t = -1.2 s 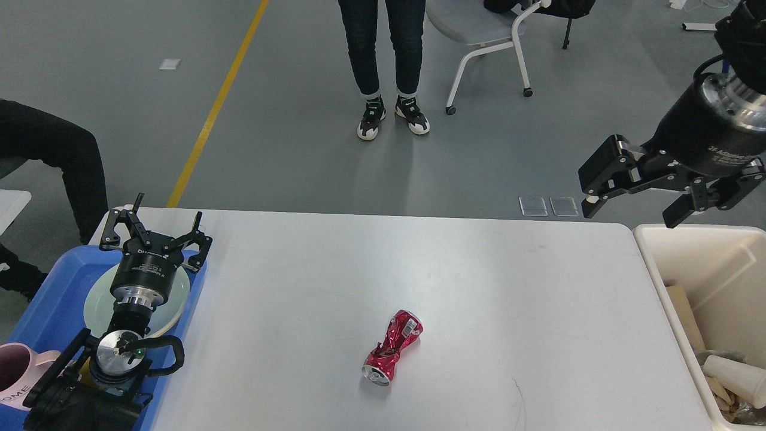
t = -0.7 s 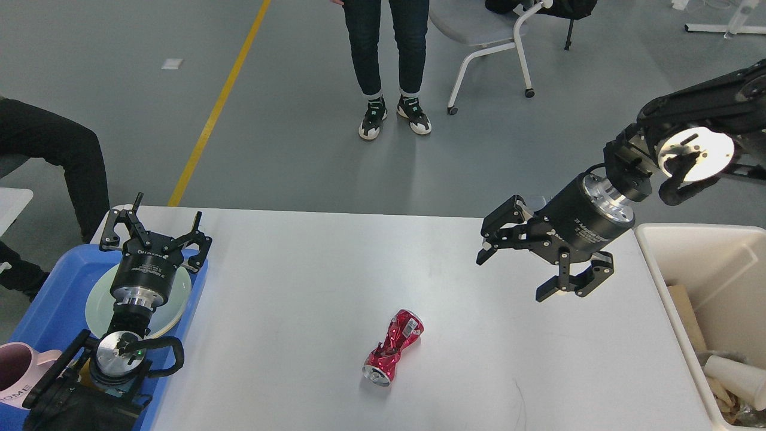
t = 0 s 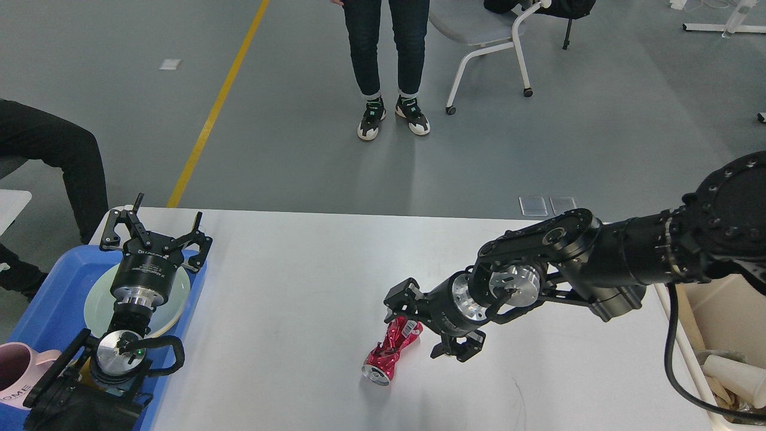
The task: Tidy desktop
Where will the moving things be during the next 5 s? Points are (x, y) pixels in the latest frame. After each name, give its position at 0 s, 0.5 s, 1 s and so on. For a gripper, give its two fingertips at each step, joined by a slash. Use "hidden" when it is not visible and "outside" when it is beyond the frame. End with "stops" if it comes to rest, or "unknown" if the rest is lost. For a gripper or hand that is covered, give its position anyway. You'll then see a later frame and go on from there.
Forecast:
crushed red soda can: (393, 347) (393, 347) (393, 347) (395, 350) (432, 338) (528, 285) (615, 235) (651, 231) hidden (758, 360) (744, 368)
robot's right gripper: (382, 326)/(424, 356) (362, 333)/(401, 364) (365, 339)/(400, 368) (382, 369)/(382, 369) (402, 369)/(402, 369) (522, 303)/(522, 303) (610, 246)/(610, 246) (676, 256)/(676, 256) outside (750, 363)/(750, 363) (730, 345)/outside

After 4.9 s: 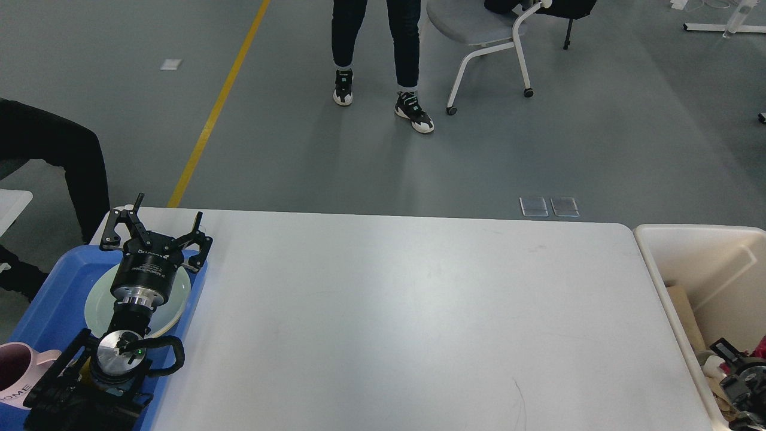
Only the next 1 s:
crushed red soda can: (747, 363) (729, 392) (729, 398)
robot's right gripper: (730, 345)/outside (743, 312)/outside (729, 157)/(724, 205)

